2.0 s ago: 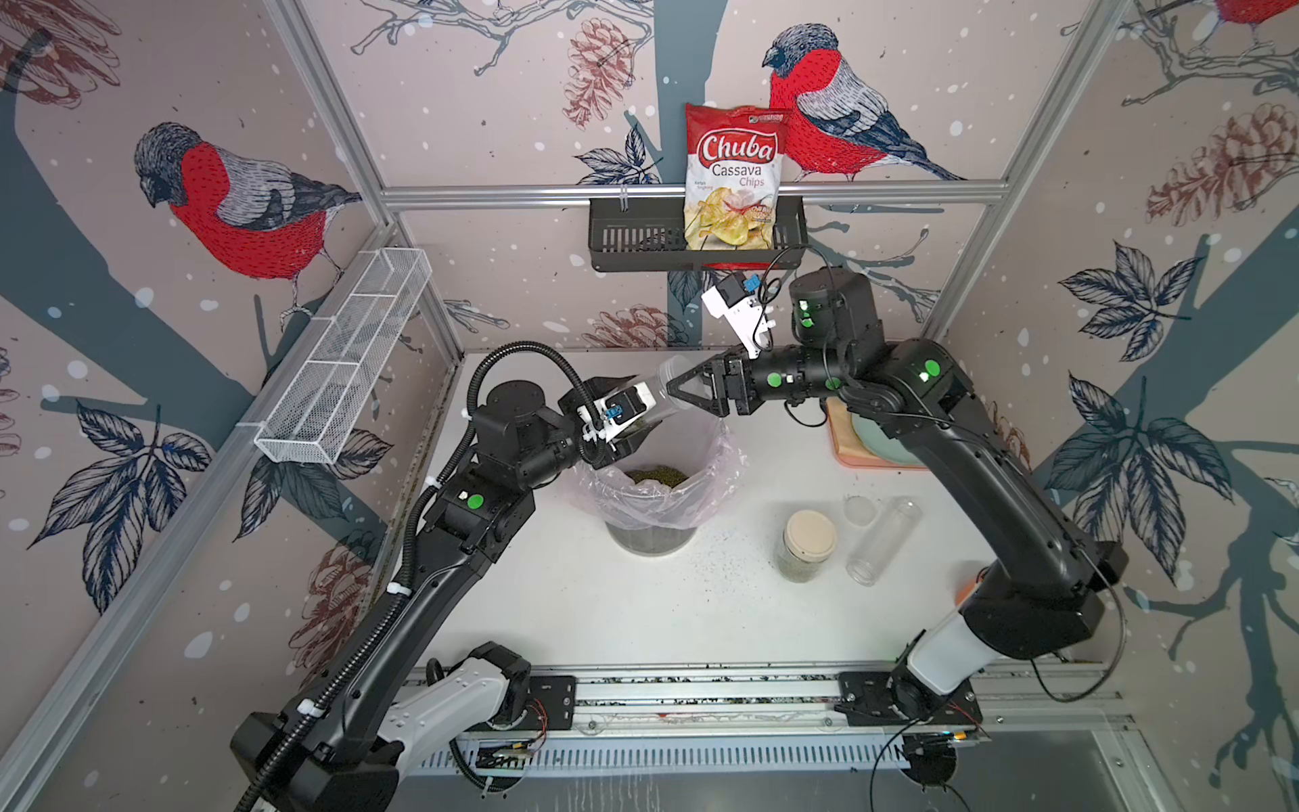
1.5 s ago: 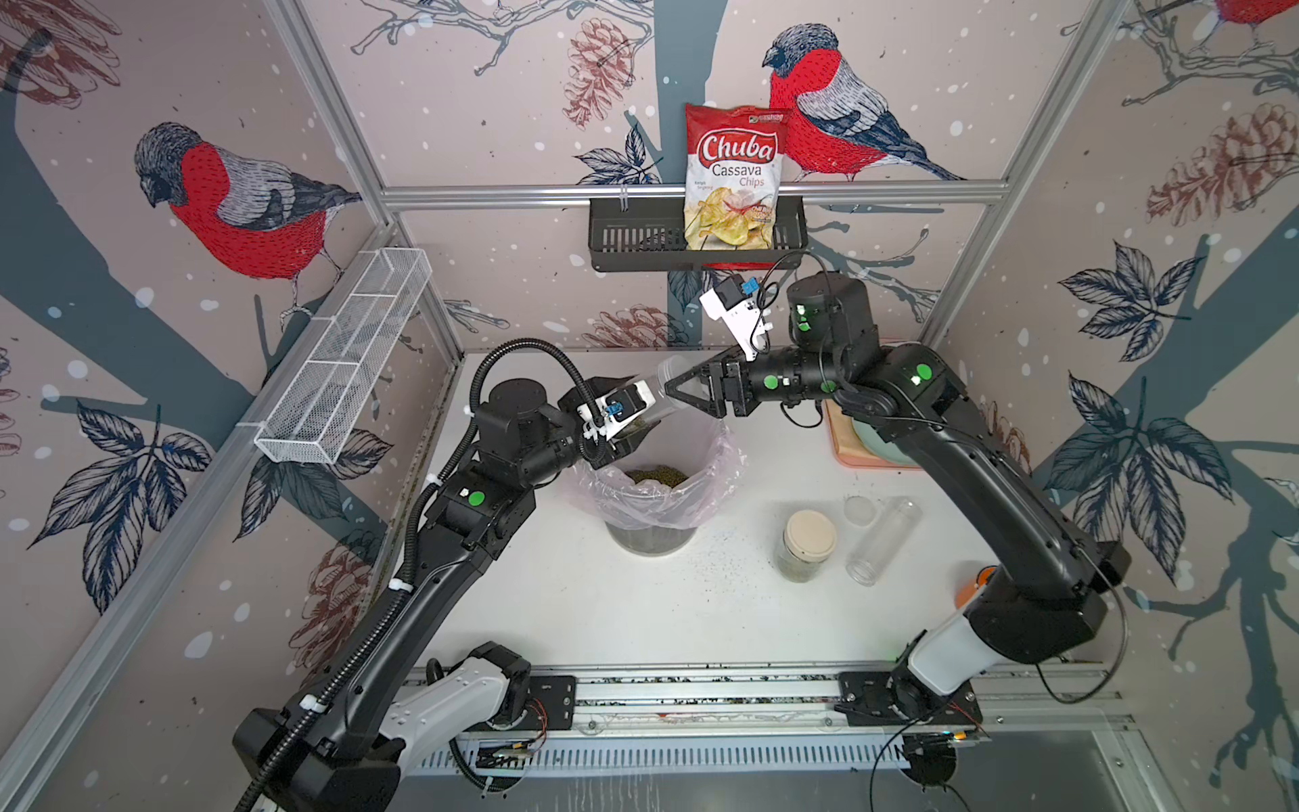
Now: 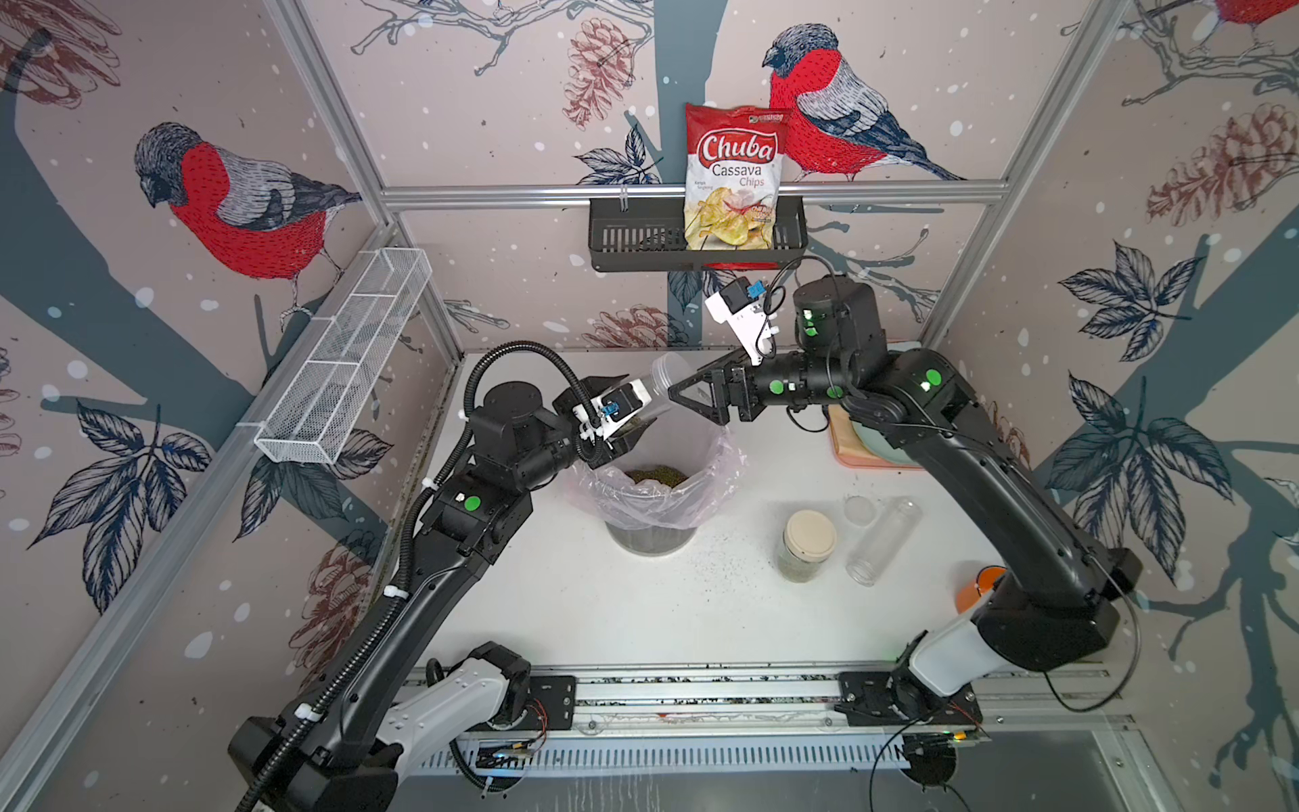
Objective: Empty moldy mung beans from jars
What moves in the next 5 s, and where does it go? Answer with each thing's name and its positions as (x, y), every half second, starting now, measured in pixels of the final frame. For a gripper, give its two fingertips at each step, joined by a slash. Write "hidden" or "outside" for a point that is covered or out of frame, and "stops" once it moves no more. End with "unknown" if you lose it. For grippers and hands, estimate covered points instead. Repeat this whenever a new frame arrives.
clear jar lid: (674, 376) (672, 378) (672, 378) (672, 378) (675, 378) (678, 381) (683, 385) (688, 392) (695, 386) (700, 383) (716, 372)
robot's right gripper: (671, 393)/(698, 375) (661, 387)/(689, 367) (661, 387)/(692, 367) (661, 389)/(688, 372) (668, 391)/(689, 376) (671, 401)/(689, 377) (679, 410)/(689, 378) (689, 418)/(691, 382) (700, 417)/(702, 383) (705, 409)/(708, 378) (718, 394)/(724, 365)

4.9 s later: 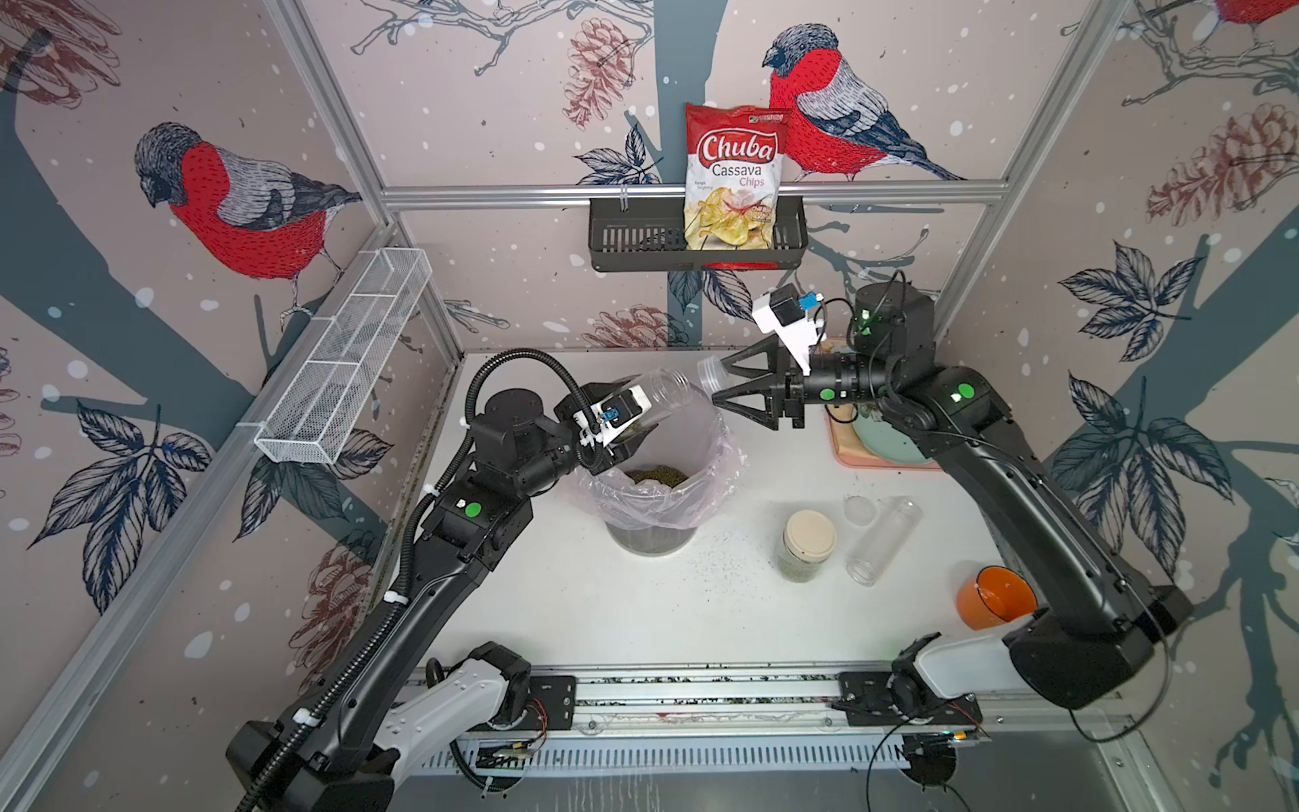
clear jar lid: (712, 376) (743, 351) (764, 334) (789, 319) (811, 313) (826, 317) (830, 338) (827, 369) (824, 397) (816, 424) (795, 437)
robot's right gripper: (714, 397)/(720, 367) (741, 372)/(752, 346) (760, 352)/(777, 334) (777, 336)/(797, 323) (806, 319)/(830, 314) (816, 325)/(842, 326) (823, 345)/(854, 350) (823, 379)/(854, 385) (820, 400)/(852, 406) (817, 432)/(849, 437) (797, 457)/(827, 461)

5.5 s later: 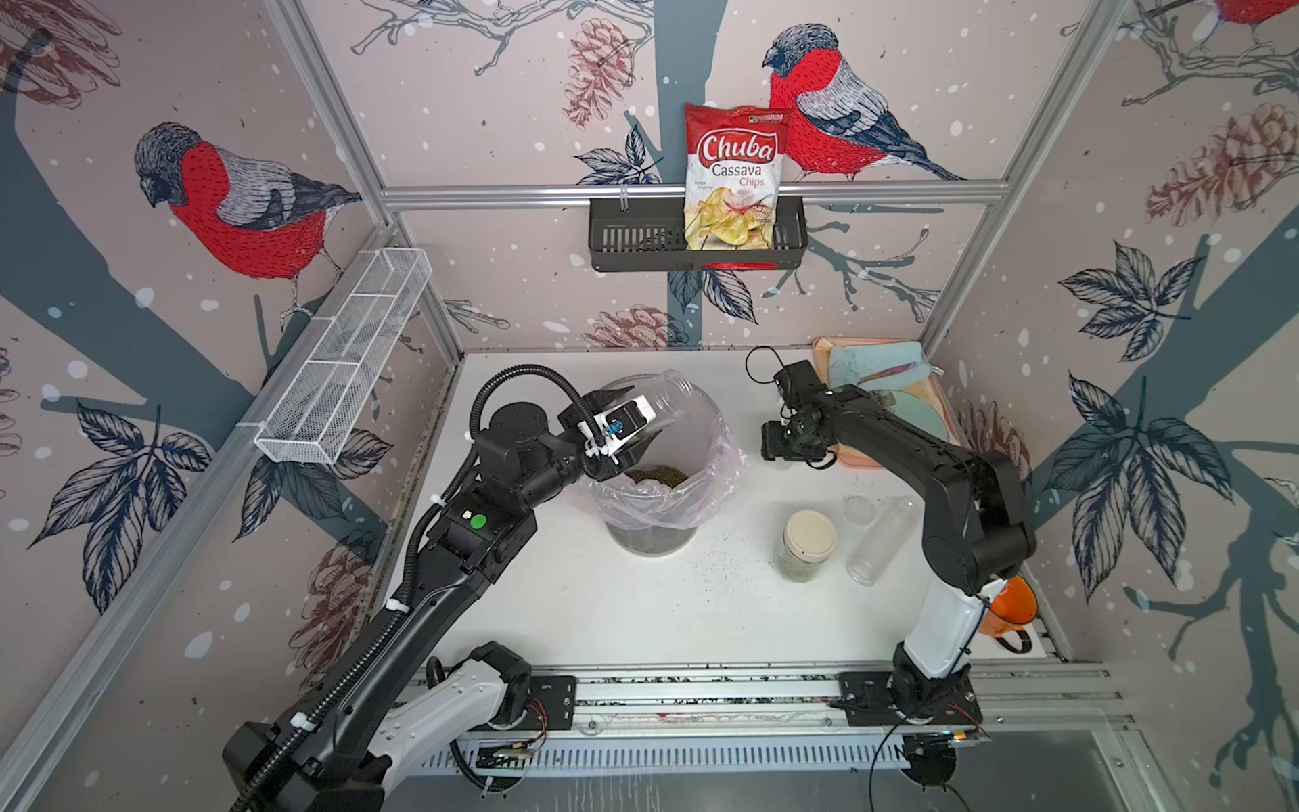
clear plastic jar: (647, 406) (647, 408) (647, 406) (645, 408) (645, 408) (645, 408) (645, 408) (645, 408) (643, 402) (628, 388) (618, 385)
robot's left gripper: (634, 389)/(657, 426) (634, 390)/(657, 427) (631, 389)/(655, 425) (633, 392)/(656, 428) (634, 392)/(657, 428) (634, 392)/(657, 428) (634, 392)/(657, 428) (634, 392)/(657, 428) (628, 387)/(652, 422) (608, 363)/(636, 397) (590, 362)/(617, 394)
robot's right gripper: (764, 453)/(793, 454) (759, 458)/(788, 457) (762, 450)/(790, 450) (764, 446)/(792, 446) (764, 448)/(793, 447) (761, 447)/(797, 446) (763, 425)/(801, 425) (777, 391)/(819, 394) (791, 369)/(835, 374) (802, 353)/(848, 357) (782, 275)/(824, 274)

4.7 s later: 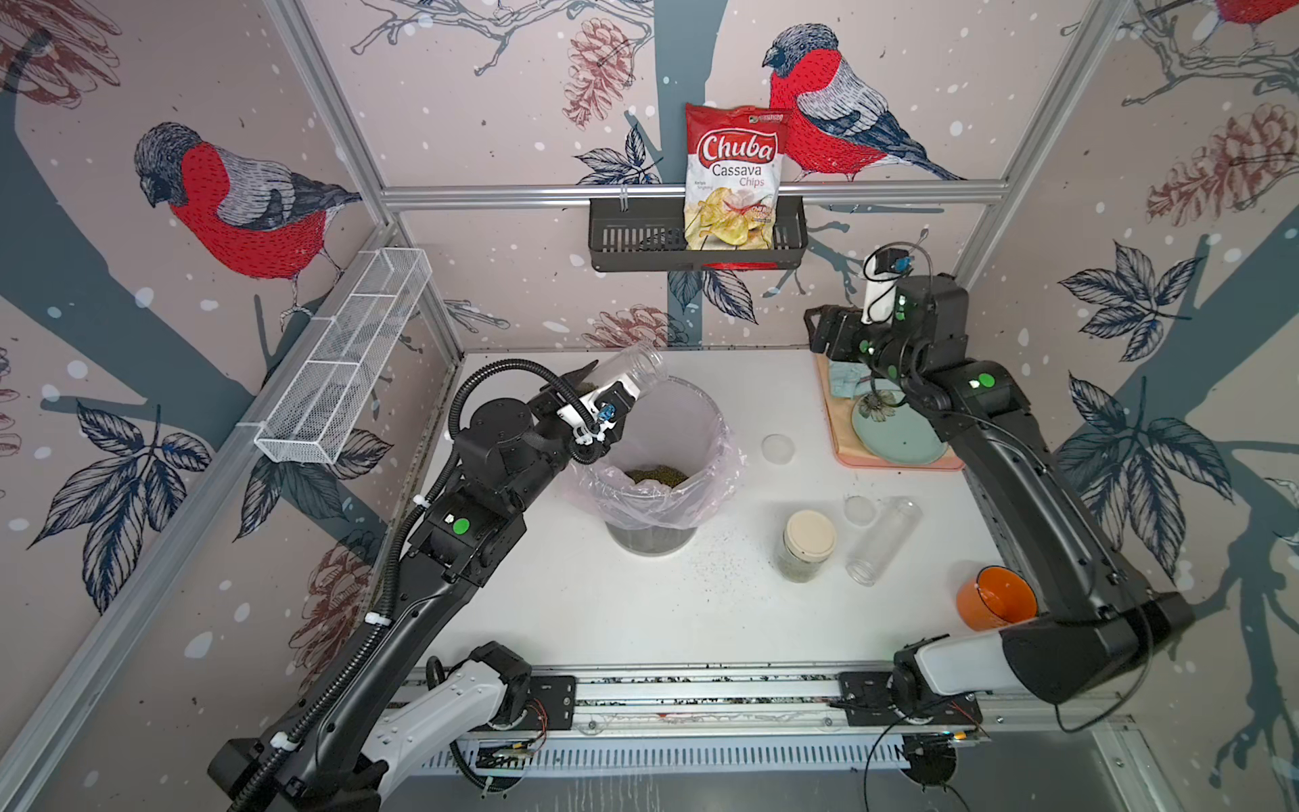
clear plastic jar: (621, 382) (616, 389) (619, 401) (625, 418) (630, 430) (632, 435) (633, 438) (633, 437) stops
robot's left gripper: (597, 363)/(626, 396) (590, 365)/(614, 397) (584, 369)/(601, 400) (595, 384)/(601, 415) (601, 393)/(601, 423) stops
robot's right gripper: (807, 314)/(852, 319) (756, 260)/(794, 250) (709, 313)/(738, 292) (681, 343)/(704, 313) (661, 386)/(681, 350) (653, 404)/(672, 367) (641, 420)/(658, 381) (639, 419)/(656, 379) (636, 416)/(655, 376) (629, 425)/(647, 384) (622, 438)/(637, 395)

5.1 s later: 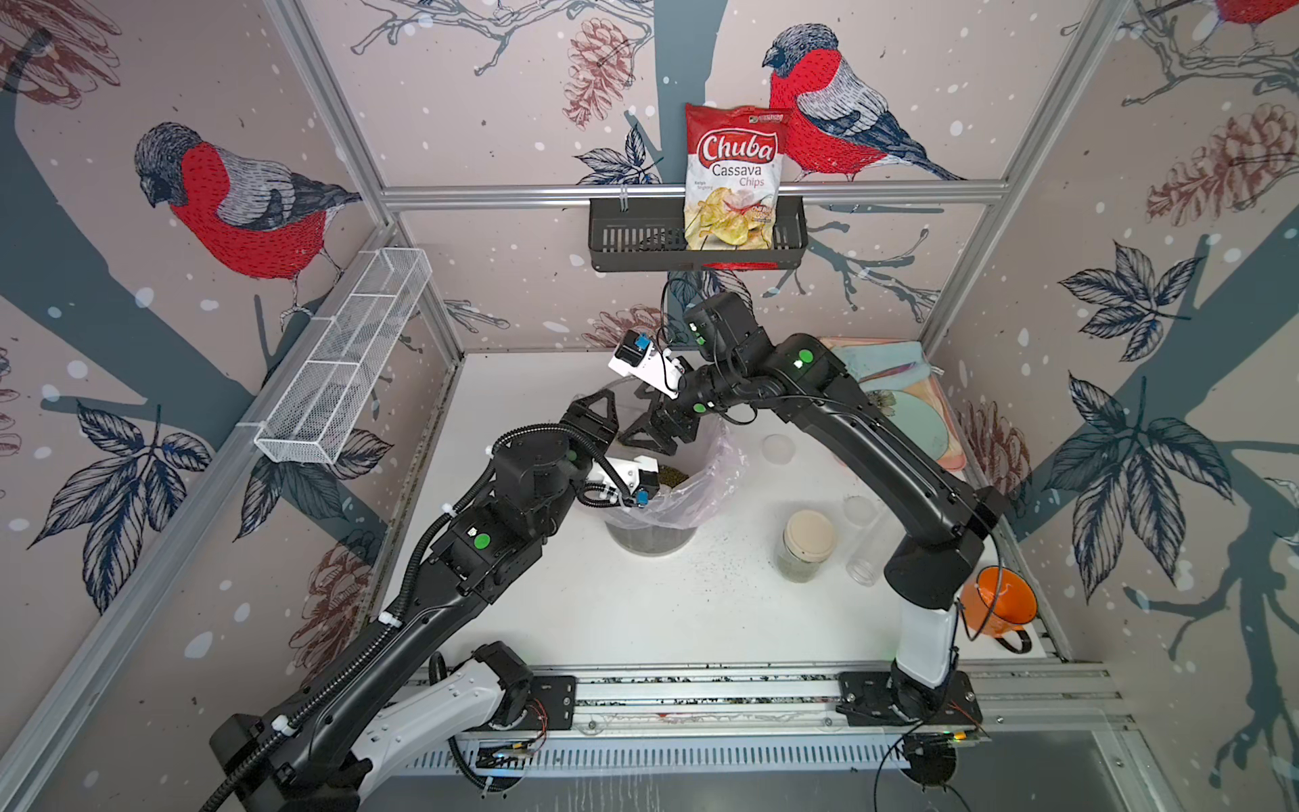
clear plastic jar: (633, 426) (633, 423) (633, 420) (634, 417) (635, 414) (635, 410) (633, 404) (631, 401) (628, 404) (627, 391) (645, 381)
robot's left gripper: (611, 393)/(597, 419) (614, 394)/(599, 420) (614, 395)/(599, 420) (613, 396)/(599, 422) (615, 381)/(596, 422) (599, 381)/(584, 422) (559, 343)/(585, 390) (467, 299)/(561, 329) (448, 330)/(534, 319) (448, 345)/(530, 329) (460, 341)/(542, 328)
robot's right gripper: (621, 441)/(636, 398) (618, 450)/(630, 406) (617, 452)/(623, 418) (617, 452)/(622, 422) (620, 447)/(627, 418) (627, 435)/(635, 407) (632, 425)/(643, 399) (625, 422)/(639, 398) (625, 422)/(646, 400) (611, 404)/(636, 384) (630, 396)/(657, 377)

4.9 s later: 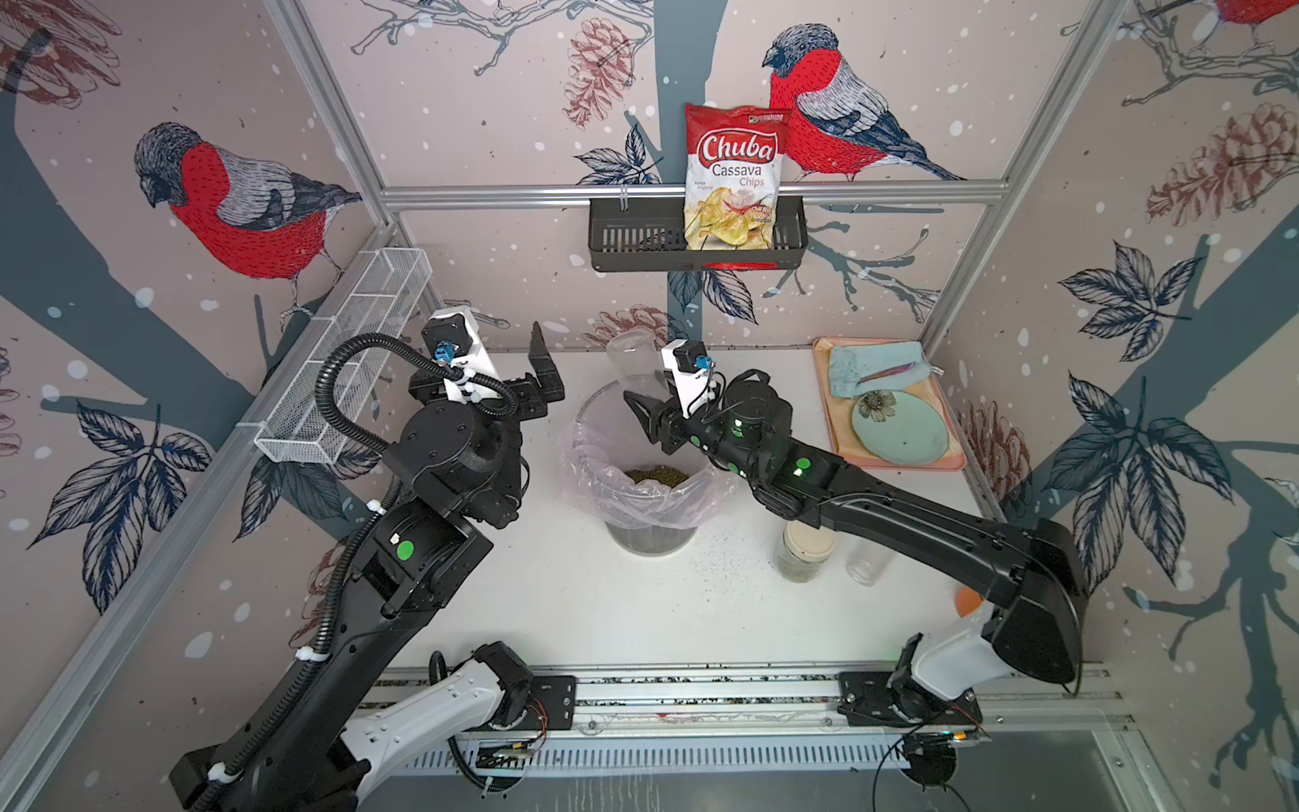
clear plastic jar: (643, 382) (649, 380) (653, 378) (652, 365) (663, 358) (685, 357) (699, 330) (703, 296) (698, 291) (691, 297) (690, 302)
robot's left gripper: (453, 343)/(535, 328) (470, 333)/(552, 322) (470, 331)/(552, 322) (461, 330)/(545, 323) (510, 324)/(584, 354) (556, 371)/(590, 418) (582, 352)/(637, 404) (635, 374)/(661, 396) (647, 361)/(673, 383) (639, 342)/(683, 375) (652, 343)/(680, 365)
robot's right gripper: (627, 394)/(654, 375) (635, 390)/(663, 370) (636, 402)/(663, 382) (640, 390)/(667, 371) (651, 391)/(673, 372) (666, 395)/(688, 379) (676, 348)/(696, 344) (693, 294)/(706, 301) (688, 297)/(698, 307) (680, 304)/(688, 315) (679, 309)/(686, 320)

